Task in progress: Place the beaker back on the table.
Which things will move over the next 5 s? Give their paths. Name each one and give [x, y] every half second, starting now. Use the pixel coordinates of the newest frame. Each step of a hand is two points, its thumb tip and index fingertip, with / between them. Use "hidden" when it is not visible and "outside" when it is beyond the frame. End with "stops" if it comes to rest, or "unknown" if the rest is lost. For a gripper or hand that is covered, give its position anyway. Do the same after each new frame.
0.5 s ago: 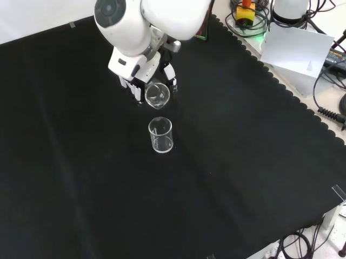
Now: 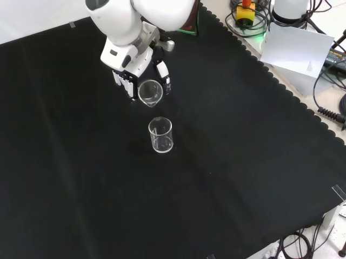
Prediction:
clear glass beaker: [150, 93] [147, 96] [143, 99] [139, 101] [137, 105] [135, 107] [135, 108] [135, 108] [135, 107] [136, 105] [137, 104]
five-fingered robot hand: [168, 92]/[135, 101] [164, 96]/[131, 104] [160, 99]/[128, 107] [156, 103]/[125, 110] [153, 106]/[124, 113] [151, 108]/[122, 115] [151, 109]/[122, 116] [151, 110]/[122, 117] [151, 110]/[122, 117] [151, 107]/[123, 114] [152, 107]/[124, 112]

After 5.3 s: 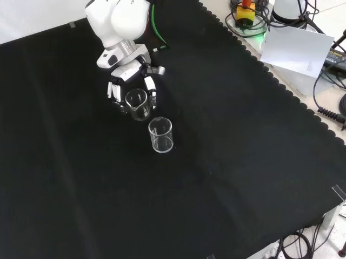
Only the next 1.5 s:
five-fingered robot hand: [153, 107]/[125, 112] [148, 109]/[121, 112] [146, 110]/[120, 113] [144, 105]/[114, 106]

